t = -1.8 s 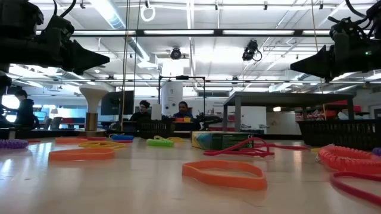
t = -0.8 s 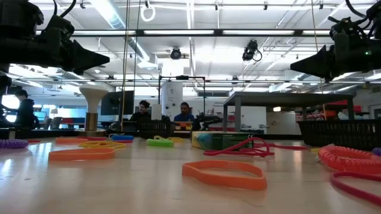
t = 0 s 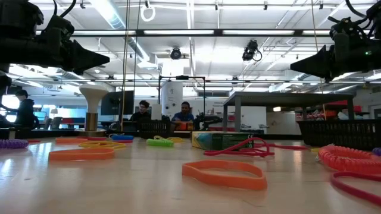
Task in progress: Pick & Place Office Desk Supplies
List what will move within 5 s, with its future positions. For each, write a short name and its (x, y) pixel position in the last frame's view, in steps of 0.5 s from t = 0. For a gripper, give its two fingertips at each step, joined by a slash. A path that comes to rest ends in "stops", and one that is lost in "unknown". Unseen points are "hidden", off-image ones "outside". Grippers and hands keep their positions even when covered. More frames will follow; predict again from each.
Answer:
robot's right gripper: (290, 67)/(291, 68) (290, 67)/(291, 68) (290, 67)/(291, 68) (290, 67)/(291, 68) (290, 65)/(291, 66) (294, 33)/(293, 36) (276, 44)/(276, 45) (285, 74)/(285, 74) (337, 79)/(335, 80) outside outside

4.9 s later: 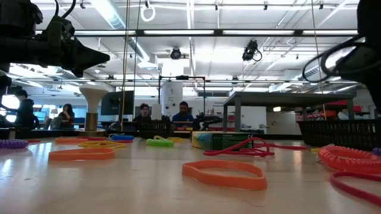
long black plastic basket: (348, 134) (359, 131) (362, 132) (359, 134) (355, 129) (333, 100) (311, 72) (294, 53) (286, 48) (300, 61) (312, 73)
robot's right gripper: outside outside (348, 125)/(344, 123) (356, 111)/(347, 106) (365, 122)/(358, 118) (363, 120)/(362, 119) (341, 57)/(340, 57) (308, 24)/(308, 24) (298, 10)/(298, 10) (299, 41)/(299, 41) (324, 59)/(324, 59)

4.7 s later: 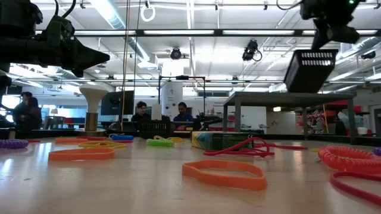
long black plastic basket: (310, 71) (313, 75) (316, 79) (311, 83) stops
robot's right gripper: (313, 51)/(313, 51) (326, 61)/(326, 61) (320, 67)/(320, 67) (320, 68)/(319, 66) (312, 62)/(312, 60) (286, 38)/(286, 38) (263, 55)/(263, 55) (278, 75)/(278, 75) (281, 85)/(281, 85) (282, 87)/(282, 87) (281, 88)/(282, 88)

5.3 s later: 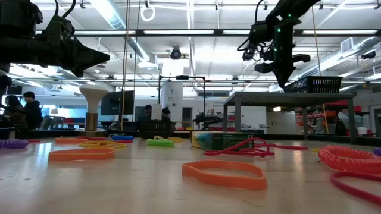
robot's left gripper: (109, 58)/(109, 58) (109, 58)/(109, 58) (109, 58)/(109, 58) (109, 58)/(109, 58) (109, 52)/(109, 51) (112, 67)/(112, 66) (130, 60)/(130, 59) (148, 81)/(149, 80) (160, 99)/(159, 99) (155, 110)/(155, 113) (154, 121)/(153, 126)
robot's right gripper: (281, 87)/(282, 87) (283, 86)/(283, 86) (275, 65)/(275, 65) (242, 41)/(242, 41) (250, 52)/(250, 52) (247, 49)/(247, 49) stops

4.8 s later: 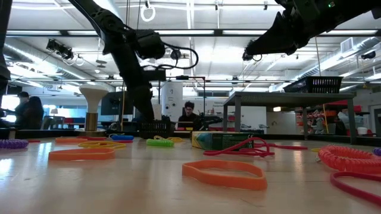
small black plastic basket: (156, 130) (158, 130) (157, 130) (157, 130) (157, 130) (157, 130) (157, 129) (156, 129) (159, 115) (176, 93) (205, 94)
robot's left gripper: (152, 117)/(152, 120) (157, 122)/(156, 126) (157, 119)/(156, 124) (158, 115)/(157, 122) (156, 115)/(156, 120) (155, 117)/(155, 120) (155, 117)/(155, 120) (153, 125)/(153, 127) (158, 107)/(158, 107) (169, 75)/(169, 74) (204, 75)/(204, 74)

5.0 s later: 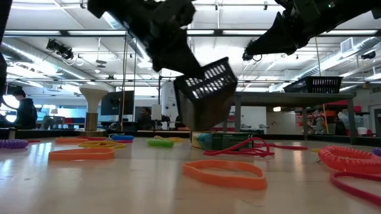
small black plastic basket: (205, 94) (217, 108) (216, 114) (216, 114) (216, 114) (216, 114) (216, 114) (216, 114) (216, 114) (216, 114) (225, 89)
robot's left gripper: (204, 75)/(204, 74) (215, 100)/(215, 99) (214, 96)/(216, 96) (205, 51)/(205, 48) (163, 77)/(161, 75) (145, 72)/(143, 70) (145, 72)/(143, 70) (153, 62)/(151, 60) (152, 66)/(151, 64) (152, 69)/(150, 67) (151, 70)/(150, 68)
robot's right gripper: (247, 51)/(247, 52) (247, 51)/(247, 51) (247, 51)/(247, 51) (247, 51)/(247, 51) (246, 48)/(246, 49) (246, 48)/(246, 49) (244, 41)/(244, 43) (236, 41)/(236, 42) (213, 69)/(214, 69) (217, 103)/(216, 100) (218, 93)/(218, 93)

